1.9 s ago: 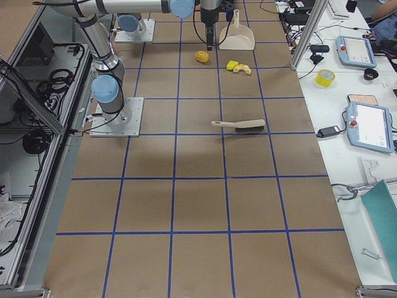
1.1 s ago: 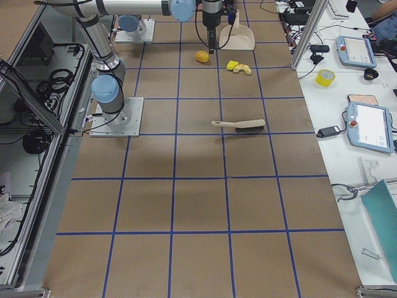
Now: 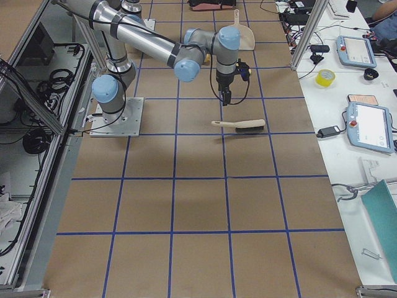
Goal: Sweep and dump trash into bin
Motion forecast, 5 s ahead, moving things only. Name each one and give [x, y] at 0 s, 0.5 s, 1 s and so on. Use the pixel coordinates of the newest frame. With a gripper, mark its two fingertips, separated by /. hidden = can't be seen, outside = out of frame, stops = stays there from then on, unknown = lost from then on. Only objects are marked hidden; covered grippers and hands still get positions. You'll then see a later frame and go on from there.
beige hand brush with black bristles: [242, 125] [242, 125] [242, 125] [242, 125] [242, 125] [242, 123] [243, 119] [243, 100] [239, 84] [237, 75] [236, 68]
robot's left gripper: [234, 7]/[222, 10] [238, 16]/[225, 16] [242, 19]/[229, 19] [241, 23]/[229, 23] [240, 24]/[228, 23] [240, 27]/[228, 27] [239, 28]/[227, 28] [235, 29]/[231, 29] [233, 31]/[231, 31] [232, 34]/[231, 34] [231, 34]/[229, 34]
robot's right gripper: [221, 91]/[224, 105] [224, 103]/[229, 117] [225, 115]/[230, 128] [223, 120]/[228, 134] [223, 123]/[226, 133] [222, 126]/[224, 130] [224, 121]/[225, 125] [225, 102]/[226, 106] [222, 79]/[222, 83] [216, 73]/[216, 76] [213, 69]/[212, 72]

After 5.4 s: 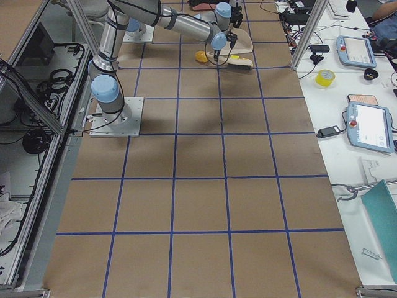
beige hand brush with black bristles: [234, 63] [233, 55] [231, 48] [229, 40] [220, 46] [211, 53] [204, 57] [199, 58] [201, 53] [204, 49] [206, 45]
beige dustpan: [235, 40] [234, 40] [234, 40] [233, 40] [226, 39] [218, 38] [212, 38] [208, 38] stops
yellow sponge: [234, 58] hidden hidden hidden hidden hidden [205, 38] [201, 38] stops
pale yellow croissant piece: hidden hidden hidden [240, 43] [232, 43] [224, 42] [218, 41] [213, 41] stops
orange-yellow potato-like lump: [202, 57] [202, 57] [202, 57] [202, 57] [202, 57] [202, 57] [202, 56] [202, 55] [206, 49] [209, 44] [209, 41]
robot's left gripper: [230, 34]/[229, 34] [230, 34]/[229, 34] [230, 34]/[229, 34] [230, 33]/[229, 33] [228, 33]/[227, 33] [217, 31]/[216, 31] [208, 31]/[207, 31] [204, 31]/[203, 31] stops
robot's right gripper: [217, 59]/[216, 62] [218, 47]/[217, 50] [214, 37]/[213, 39] [212, 34]/[211, 37] [212, 38]/[211, 41] [198, 46]/[197, 48] [184, 52]/[183, 55] [181, 53]/[180, 56] [185, 52]/[184, 54] [188, 43]/[187, 45] [190, 40]/[189, 42]

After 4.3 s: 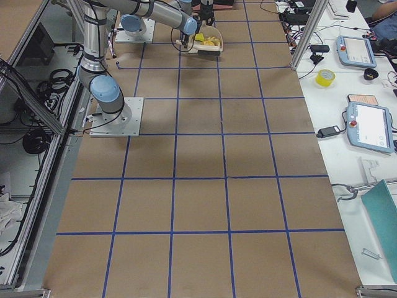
beige hand brush with black bristles: [203, 50] [205, 47] [207, 44] [218, 49] [232, 58] [237, 77] [239, 98] [242, 119] [242, 123] [241, 126] [241, 126]
robot's left gripper: [204, 31]/[202, 31] [204, 31]/[203, 31] [206, 30]/[205, 30] [208, 30]/[207, 30] [209, 30]/[208, 30] [215, 17]/[214, 17] outside outside outside outside outside
robot's right gripper: [187, 46]/[186, 48] [190, 40]/[189, 42] [192, 40]/[191, 43] [197, 40]/[196, 42] [211, 55]/[211, 58] [222, 80]/[222, 83] [223, 103]/[223, 107] [222, 118]/[223, 122] [222, 123]/[222, 127] [222, 125]/[222, 129] [223, 121]/[223, 131]

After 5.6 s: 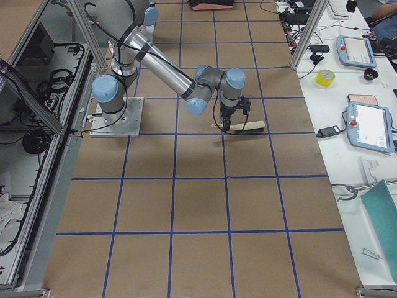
beige dustpan: hidden hidden [232, 1] [237, 17] [240, 28] [239, 34] [239, 36] stops
robot's left gripper: outside outside outside [238, 13]/[237, 13] [241, 24]/[239, 24] [239, 28]/[238, 28] [240, 31]/[234, 31] [244, 27]/[232, 26] [242, 14]/[230, 14] outside/[227, 2] outside
robot's right gripper: [224, 118]/[224, 131] [224, 116]/[223, 130] [226, 115]/[224, 129] [226, 114]/[224, 127] [226, 111]/[225, 125] [223, 100]/[221, 114] [218, 74]/[216, 87] [214, 50]/[213, 62] [213, 44]/[213, 55] stops

